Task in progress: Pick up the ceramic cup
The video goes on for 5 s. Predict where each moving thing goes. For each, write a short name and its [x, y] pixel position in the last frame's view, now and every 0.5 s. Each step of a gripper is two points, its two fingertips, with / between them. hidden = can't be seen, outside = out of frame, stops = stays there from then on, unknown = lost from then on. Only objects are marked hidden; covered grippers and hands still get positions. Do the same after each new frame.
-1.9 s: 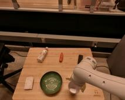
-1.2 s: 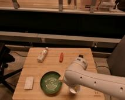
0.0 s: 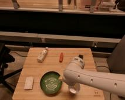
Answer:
robot's right gripper: [76, 88]/[62, 80] [76, 88]/[62, 80] [76, 88]/[61, 80] [76, 89]/[61, 81] [74, 89]/[60, 81] [72, 89]/[58, 81] [73, 88]/[59, 81] [72, 88]/[58, 81] [73, 88]/[59, 82] [73, 88]/[59, 82] [73, 88]/[60, 82]

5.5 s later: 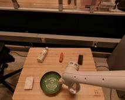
white ceramic cup: [74, 88] [74, 88] [74, 88] [74, 88] [74, 88] [74, 88] [74, 88] [75, 86] [75, 84] [75, 82] [75, 81]
robot's right gripper: [74, 89]/[60, 82] [74, 89]/[60, 83] [74, 89]/[60, 83] [75, 89]/[61, 83] [75, 89]/[62, 83] [74, 89]/[63, 84] [70, 87]/[68, 85] [70, 85]/[68, 84] [70, 83]/[68, 82] [70, 82]/[68, 81] [70, 80]/[69, 79]

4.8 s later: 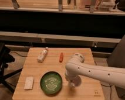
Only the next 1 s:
white ceramic cup: [75, 81] [75, 79] [76, 78]
robot's right gripper: [70, 81]/[68, 80] [71, 79]/[69, 78] [71, 78]/[69, 77]

